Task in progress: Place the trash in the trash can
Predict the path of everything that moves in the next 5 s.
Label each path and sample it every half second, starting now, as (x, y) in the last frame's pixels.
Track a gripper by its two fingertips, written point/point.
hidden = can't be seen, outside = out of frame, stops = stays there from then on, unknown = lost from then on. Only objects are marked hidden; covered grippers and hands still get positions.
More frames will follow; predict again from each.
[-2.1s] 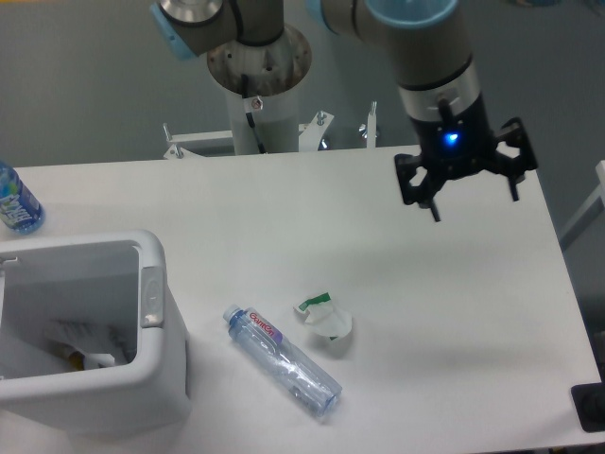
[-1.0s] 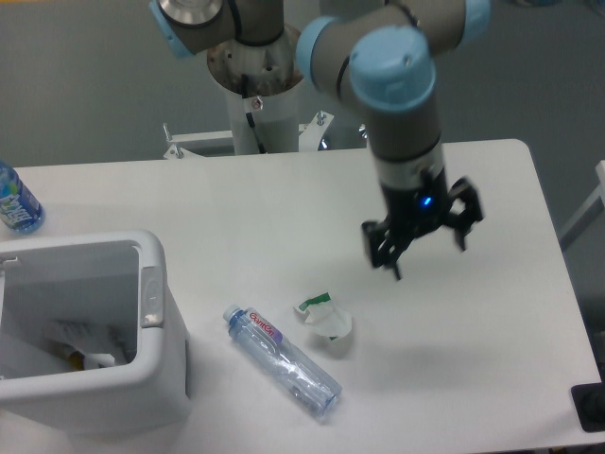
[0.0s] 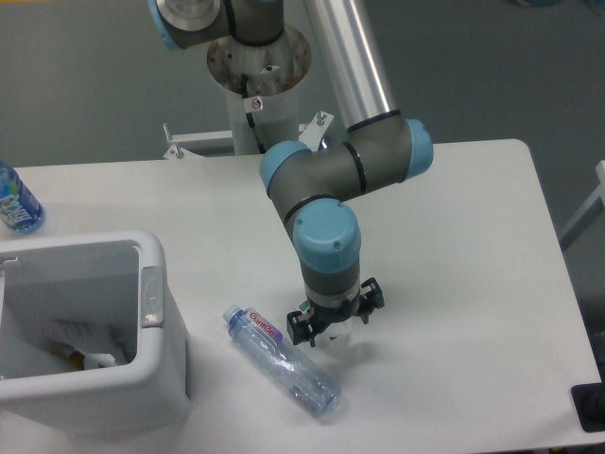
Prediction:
crumpled white and green wrapper: (325, 318) (325, 318) (328, 320) (340, 322) (370, 325) (306, 310) (172, 309) (110, 321) (117, 338) (117, 345) (117, 345)
gripper: (362, 319)/(314, 341) (356, 320)/(310, 340) (347, 324)/(326, 334) (339, 323)/(339, 323) (388, 335)/(388, 335) (333, 300)/(333, 300) (173, 303)/(173, 303) (71, 296)/(71, 296) (113, 311)/(25, 294) (282, 313)/(209, 321) (396, 332)/(343, 362)

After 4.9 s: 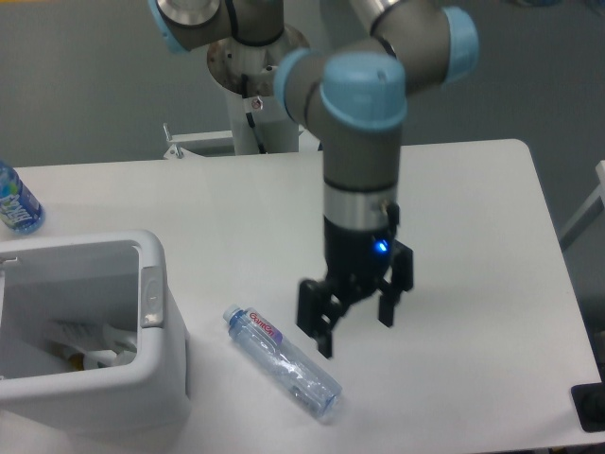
clear plastic bottle with red label: (283, 362) (283, 362) (283, 362) (283, 362) (284, 361) (289, 356) (298, 350) (312, 350) (343, 350) (313, 336) (207, 322)
gripper: (386, 318)/(330, 347) (405, 360)/(355, 390) (371, 380)/(323, 405) (356, 383)/(309, 408) (343, 381)/(296, 404) (338, 381)/(303, 399) (336, 383)/(307, 398) (341, 387)/(311, 401) (387, 388)/(352, 405) (405, 361)/(359, 375) (194, 357)/(130, 359)

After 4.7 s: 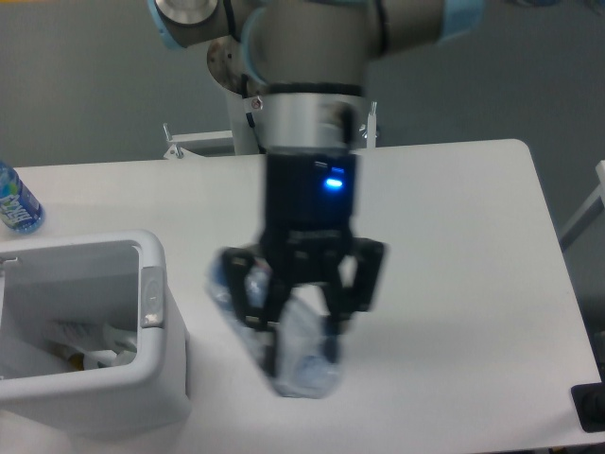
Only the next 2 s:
clear plastic bottle with red label: (276, 326) (152, 318) (72, 345) (75, 348) (77, 349)
gripper: (329, 357)/(275, 366) (118, 374)/(53, 373) (104, 358)/(4, 347) (325, 335)/(234, 348) (472, 247)/(390, 261)

